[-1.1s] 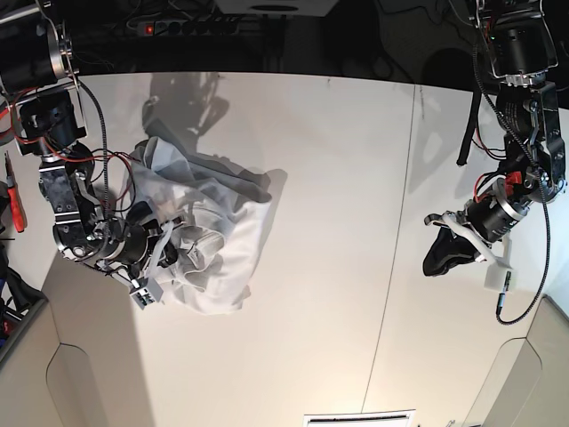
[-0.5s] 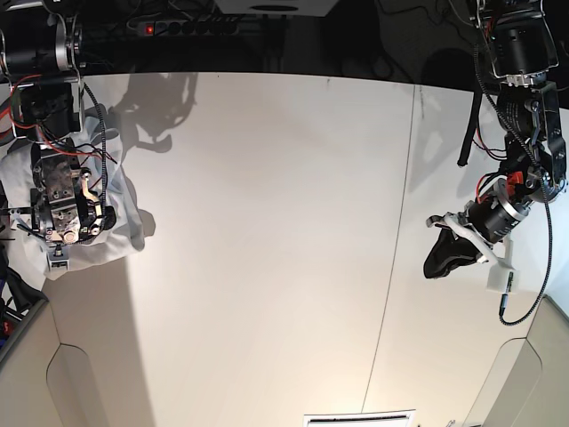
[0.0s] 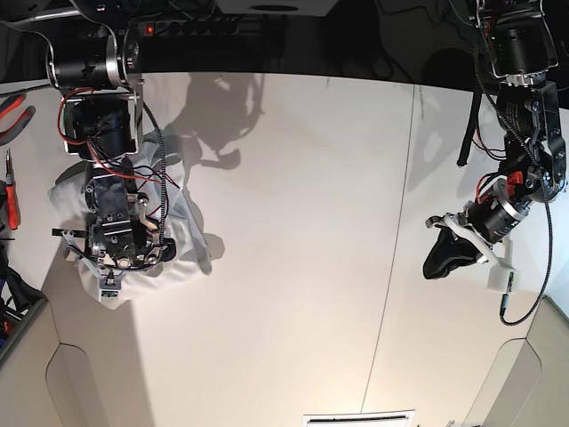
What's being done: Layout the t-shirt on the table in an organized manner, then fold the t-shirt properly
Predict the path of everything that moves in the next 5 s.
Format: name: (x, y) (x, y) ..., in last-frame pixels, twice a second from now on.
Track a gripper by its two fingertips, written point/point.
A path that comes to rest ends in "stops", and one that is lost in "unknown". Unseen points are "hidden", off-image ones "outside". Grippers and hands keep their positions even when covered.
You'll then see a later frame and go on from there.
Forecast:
white t-shirt: (128, 228) (123, 224) (123, 224) (123, 224) (119, 228) (114, 234) (114, 241) stops
robot's left gripper: (423, 266)/(423, 266) (423, 266)/(422, 266) (423, 266)/(422, 266) (423, 266)/(423, 266) (422, 267)/(421, 267) (416, 266)/(415, 266) (416, 264)/(415, 264) (438, 252)/(437, 251) (501, 194)/(501, 194) (530, 89)/(529, 89) (519, 19)/(519, 19)
robot's right gripper: (117, 226)/(117, 226) (79, 258)/(78, 258) (202, 264)/(202, 264) (127, 246)/(127, 246) (109, 209)/(109, 209) (116, 218)/(116, 218) (122, 247)/(119, 246) (117, 276)/(117, 276) (85, 202)/(84, 202) (104, 123)/(104, 123) (131, 16)/(131, 17)

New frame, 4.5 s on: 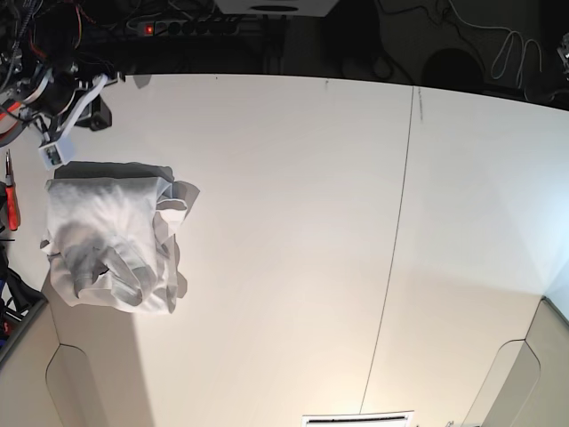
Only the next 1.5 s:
robot's left gripper: (530, 89)/(529, 89) (519, 19)/(519, 19) outside outside
robot's right gripper: (104, 123)/(104, 123) (131, 16)/(131, 17) outside outside

